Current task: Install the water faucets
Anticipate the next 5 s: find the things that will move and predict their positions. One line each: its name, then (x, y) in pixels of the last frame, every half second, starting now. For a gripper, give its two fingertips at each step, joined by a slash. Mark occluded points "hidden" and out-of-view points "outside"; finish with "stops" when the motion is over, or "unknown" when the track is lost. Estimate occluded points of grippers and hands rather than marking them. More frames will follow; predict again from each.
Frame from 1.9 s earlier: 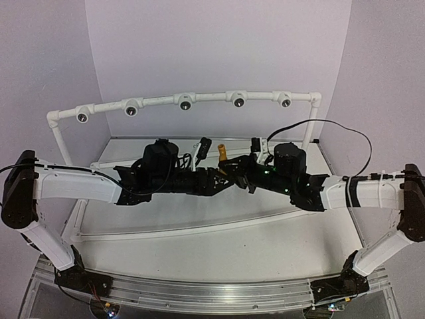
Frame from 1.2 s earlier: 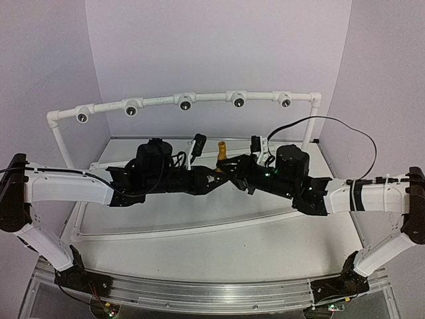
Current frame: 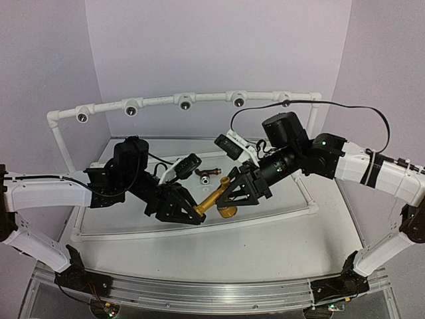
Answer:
yellow faucet: (219, 198) (221, 202) (222, 205) (222, 206) (224, 211) (288, 166) hidden hidden (299, 122) (293, 119) (294, 108)
left gripper: (201, 223)/(205, 217) (202, 225)/(207, 219) (203, 227)/(208, 220) (202, 227)/(208, 221) (203, 226)/(208, 220) (212, 199)/(212, 195) (238, 219)/(242, 216) (245, 229)/(254, 226) (250, 225)/(250, 218) (252, 223)/(248, 215) (252, 223)/(248, 215)
right gripper: (216, 203)/(222, 189) (214, 207)/(209, 198) (214, 215)/(210, 205) (213, 216)/(208, 205) (211, 214)/(208, 206) (281, 167)/(282, 160) (300, 154)/(304, 148) (306, 147)/(307, 139) (297, 130)/(298, 123) (286, 120)/(286, 112) (287, 109)/(288, 101)

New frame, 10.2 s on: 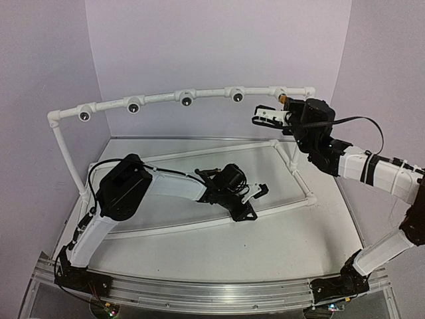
right gripper: (285, 105)/(288, 98) (285, 105)/(288, 98) (284, 104)/(288, 98) (284, 104)/(288, 98) (283, 104)/(288, 97) (282, 103)/(288, 97) (281, 102)/(288, 96) (280, 101)/(287, 96) stops

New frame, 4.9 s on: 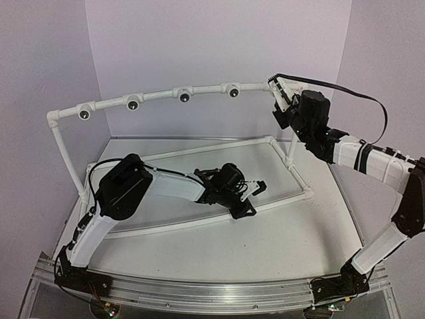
yellow faucet: hidden hidden (283, 102) (281, 102) (279, 101) (278, 101) (278, 101) (277, 101) stops
right gripper: (278, 100)/(285, 96) (277, 99)/(284, 96) (276, 98)/(284, 96) (275, 97)/(283, 96) (275, 96)/(283, 95) (275, 94)/(282, 95) (274, 93)/(281, 94) (273, 92)/(280, 93) stops

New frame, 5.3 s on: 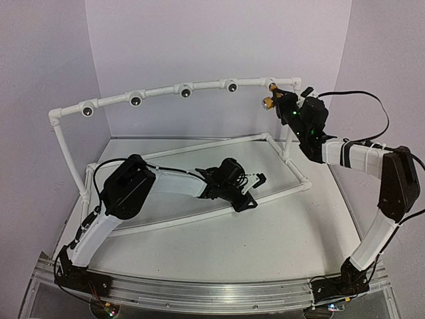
yellow faucet: (274, 98) (274, 97) (274, 96) (274, 94) (275, 93) (275, 93) (279, 95) (284, 99) (281, 119) (280, 146) (276, 174)
white PVC pipe frame: (187, 150) (187, 150) (187, 149) (187, 149) (188, 149) (188, 149) (188, 151) (188, 152) (190, 158) (188, 166) (186, 169)
left gripper: (256, 206)/(252, 199) (257, 206)/(252, 199) (257, 206)/(253, 198) (258, 205)/(253, 198) (258, 205)/(254, 198) (258, 206)/(254, 198) (258, 207)/(254, 199) (259, 208)/(254, 201) (259, 220)/(255, 212) (256, 219)/(253, 211) (252, 197)/(252, 188)
right gripper: (276, 89)/(276, 96) (277, 89)/(275, 96) (278, 89)/(275, 96) (278, 88)/(275, 96) (279, 88)/(275, 96) (280, 88)/(275, 95) (285, 88)/(279, 97) (291, 94)/(285, 103) (283, 107)/(285, 116) (272, 129)/(278, 135) (258, 157)/(265, 158)

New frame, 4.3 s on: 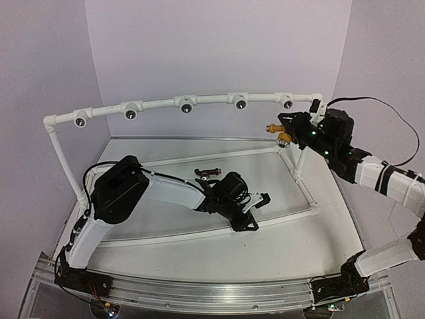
yellow faucet: (282, 134) (278, 161) (273, 183) (265, 180) (259, 182) (253, 186) (248, 191) (249, 192) (256, 189) (269, 180) (288, 166)
left gripper: (258, 229)/(254, 221) (254, 207)/(252, 199) (250, 189)/(250, 181) (246, 186)/(246, 180) (241, 188)/(241, 182) (236, 191)/(236, 186) (230, 195)/(231, 190) (230, 196)/(230, 190) (229, 193)/(230, 187) (234, 196)/(235, 191) (244, 204)/(245, 199)
right gripper: (278, 116)/(284, 124) (265, 144)/(271, 148) (252, 166)/(259, 166) (244, 163)/(252, 163) (240, 168)/(247, 167) (239, 179)/(244, 175) (239, 190)/(241, 184) (240, 193)/(241, 186) (247, 190)/(252, 182) (261, 181)/(267, 173) (281, 167)/(286, 159)

